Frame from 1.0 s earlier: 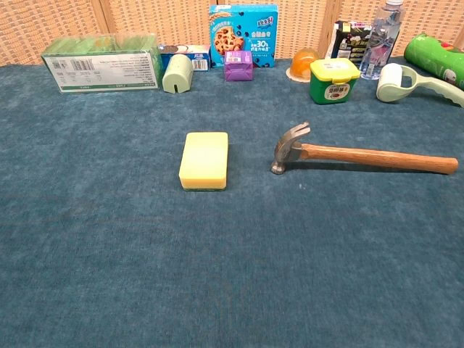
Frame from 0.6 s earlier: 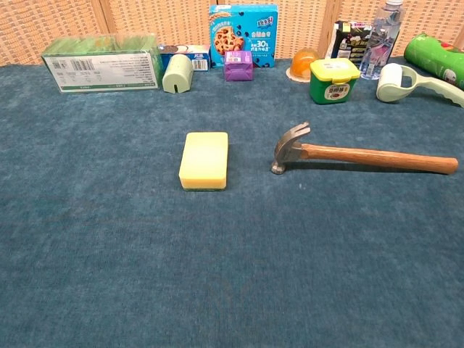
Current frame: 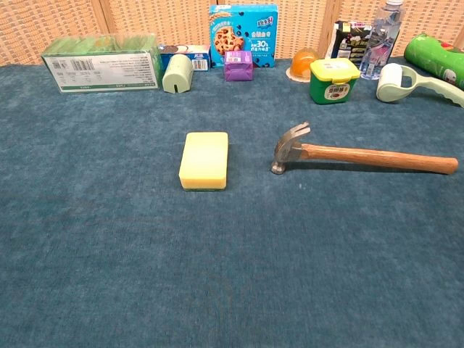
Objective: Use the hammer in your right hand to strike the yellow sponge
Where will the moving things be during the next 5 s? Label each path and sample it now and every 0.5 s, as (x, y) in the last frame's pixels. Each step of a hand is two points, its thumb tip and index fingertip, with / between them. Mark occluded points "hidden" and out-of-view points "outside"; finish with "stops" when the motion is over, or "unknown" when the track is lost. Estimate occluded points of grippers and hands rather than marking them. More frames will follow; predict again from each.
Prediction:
claw hammer with wooden handle: (359, 154) (359, 154) (359, 154) (359, 154) (354, 151) (344, 125) (319, 110) (292, 129) (276, 134) (280, 121) (286, 131)
five-fingered robot hand: outside (450, 145)/(424, 99) (368, 167)/(349, 133) (349, 166)/(338, 144) (327, 163)/(331, 143) (310, 135)/(321, 116) (278, 115)/(294, 95) (256, 138)/(268, 119) (248, 148)/(255, 129) (244, 128)/(254, 107) (250, 139)/(259, 120)

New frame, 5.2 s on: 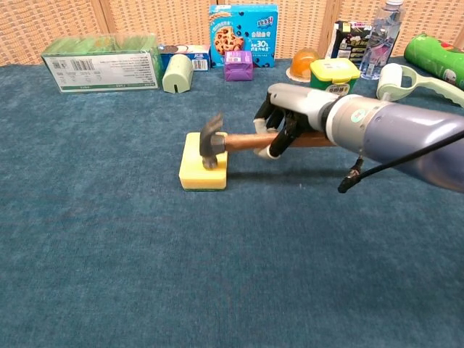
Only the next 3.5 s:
claw hammer with wooden handle: (286, 140) (281, 125) (349, 125) (377, 145) (384, 160) (386, 169) stops
five-fingered robot hand: (256, 152)/(262, 135) (252, 138)/(258, 120) (317, 136)/(323, 120) (345, 154)/(343, 135) (353, 157)/(336, 119) (365, 145)/(343, 95) outside outside

